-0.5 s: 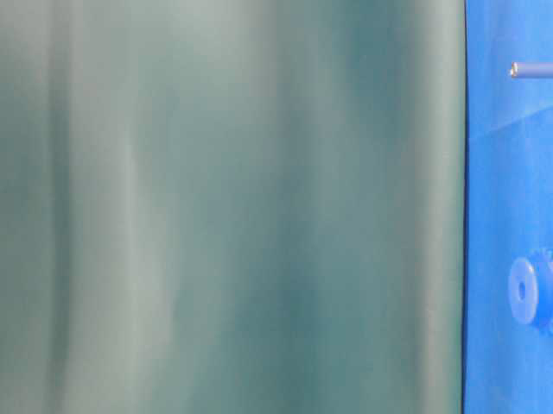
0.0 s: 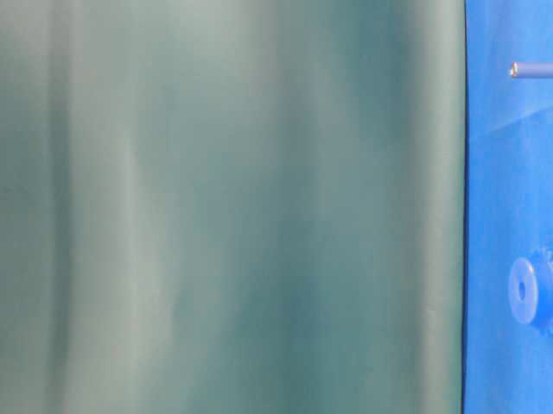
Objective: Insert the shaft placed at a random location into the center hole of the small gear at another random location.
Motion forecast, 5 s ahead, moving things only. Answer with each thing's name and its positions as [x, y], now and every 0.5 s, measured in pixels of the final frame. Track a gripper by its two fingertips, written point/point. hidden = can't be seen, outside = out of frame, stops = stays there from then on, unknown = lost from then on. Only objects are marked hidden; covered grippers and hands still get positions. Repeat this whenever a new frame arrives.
light blue metal shaft: [543, 70] [543, 70] [543, 70] [543, 70] [524, 70] [452, 87] [432, 170] [430, 269] [457, 287] [498, 290] [469, 292]
black robot gripper: outside outside outside [532, 78]/[508, 74] [505, 76]/[496, 75] [426, 93]/[420, 91] [405, 175]/[401, 172] [404, 274]/[400, 272] [430, 294]/[426, 291] [471, 298]/[467, 295] [444, 298]/[439, 295]

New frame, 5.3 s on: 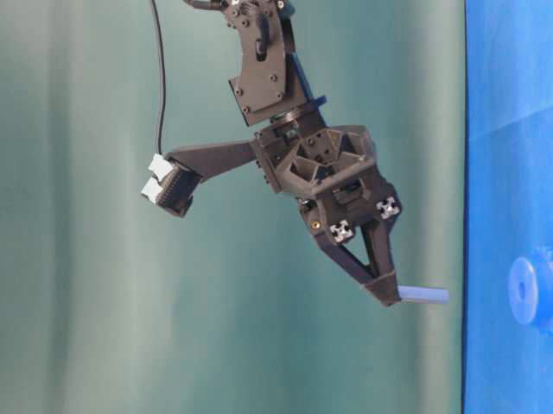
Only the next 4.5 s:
light blue metal shaft: [416, 294] [491, 293] [537, 292] stops
black robot gripper: [392, 299]/[389, 296] [465, 301]/[461, 298] [513, 299]/[506, 296] [519, 304]/[511, 299] [530, 313]/[501, 294] [440, 233]/[421, 222] [371, 144]/[357, 140] [367, 80]/[352, 86] [364, 40]/[350, 53] [364, 40]/[350, 53]

